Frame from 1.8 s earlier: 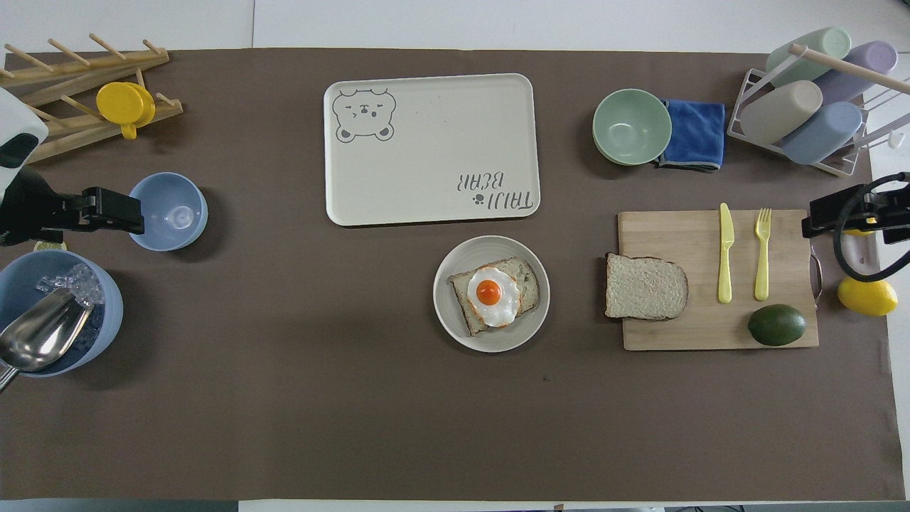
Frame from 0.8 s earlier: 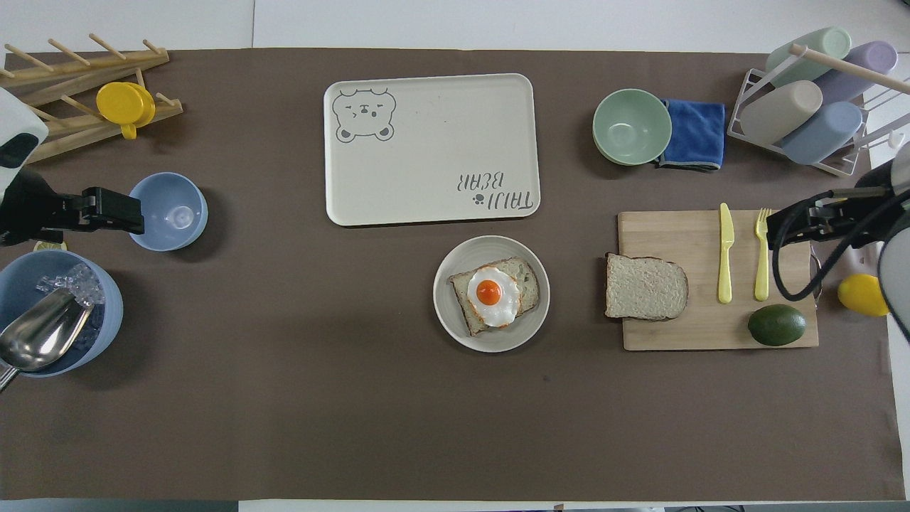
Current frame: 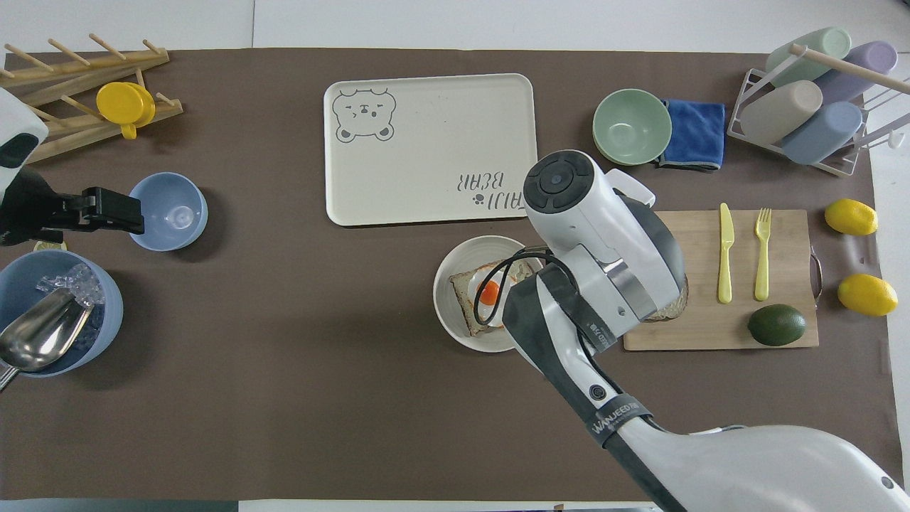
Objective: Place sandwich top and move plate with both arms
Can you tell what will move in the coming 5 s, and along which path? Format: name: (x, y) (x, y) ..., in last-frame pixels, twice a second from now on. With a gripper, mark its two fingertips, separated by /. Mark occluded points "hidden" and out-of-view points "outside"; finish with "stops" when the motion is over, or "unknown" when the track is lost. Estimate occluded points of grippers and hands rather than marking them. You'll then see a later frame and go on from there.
plain bread slice: (646, 287) (646, 287) (646, 287) (646, 287) hidden hidden (503, 300) stops
robot's left gripper: (134, 223)/(56, 233) (134, 223)/(56, 233) (134, 223)/(56, 233) (133, 223)/(56, 233) (133, 223)/(56, 233) (133, 223)/(56, 233) (133, 223)/(56, 233) (133, 223)/(56, 233) (136, 227)/(59, 237) (193, 230)/(125, 240) (331, 227)/(275, 238)
robot's right gripper: (632, 269)/(575, 273) (636, 284)/(585, 288) (648, 287)/(597, 293) (640, 294)/(608, 297) (627, 286)/(619, 286) (530, 299)/(524, 300) (504, 302)/(499, 303) (500, 306)/(468, 311) (519, 270)/(460, 268) (690, 241)/(620, 233) (804, 250)/(731, 242)

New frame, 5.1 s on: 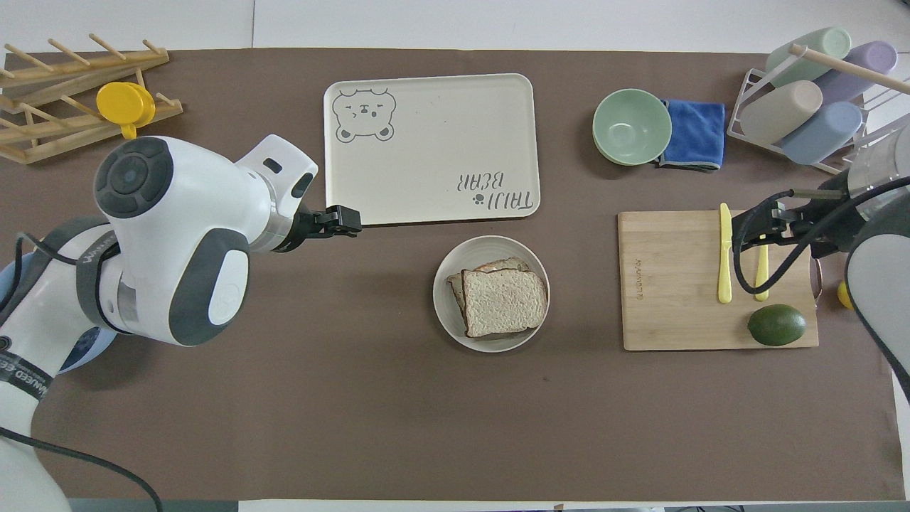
plain bread slice: (503, 302) (503, 302) (503, 302) (503, 302) (503, 302) (504, 303) (503, 308) (492, 297) (458, 230) (428, 152) (426, 137)
round white plate: (492, 293) (492, 293) (492, 293) (492, 293) (492, 293) (492, 294) (492, 299) (480, 291) (447, 226) (419, 150) (419, 136)
bread slice with fried egg: (493, 296) (493, 296) (493, 296) (493, 296) (493, 296) (494, 297) (493, 302) (482, 293) (449, 229) (421, 153) (419, 138)
robot's left gripper: (352, 225)/(298, 236) (417, 240)/(367, 246) (429, 267)/(381, 272) (440, 283)/(395, 287) (448, 294)/(415, 296) (440, 297)/(429, 298) (439, 301)/(438, 301) (428, 301)/(427, 301) (393, 237)/(392, 238) (358, 159)/(357, 160) (365, 151)/(364, 152)
robot's right gripper: (811, 248)/(738, 244) (863, 251)/(790, 250) (882, 235)/(807, 232) (888, 236)/(813, 231) (883, 236)/(809, 232) (881, 238)/(807, 234) (877, 241)/(804, 236) (882, 238)/(806, 236) (889, 234)/(813, 232) stops

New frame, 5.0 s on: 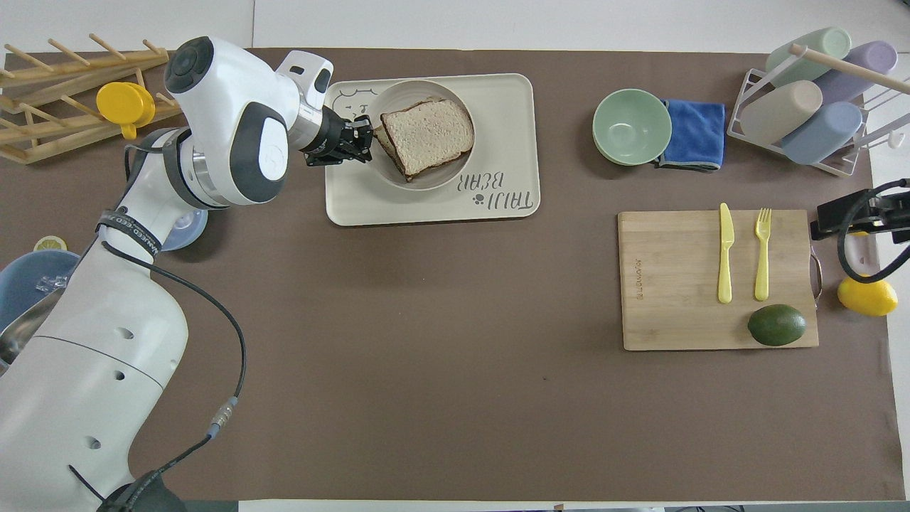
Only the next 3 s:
robot's left gripper: (365, 153)/(364, 153) (368, 158)/(358, 164) (337, 133)/(295, 157) (237, 134)/(182, 158) (141, 194)/(71, 209) (166, 262)/(94, 268) (134, 241)/(56, 243)

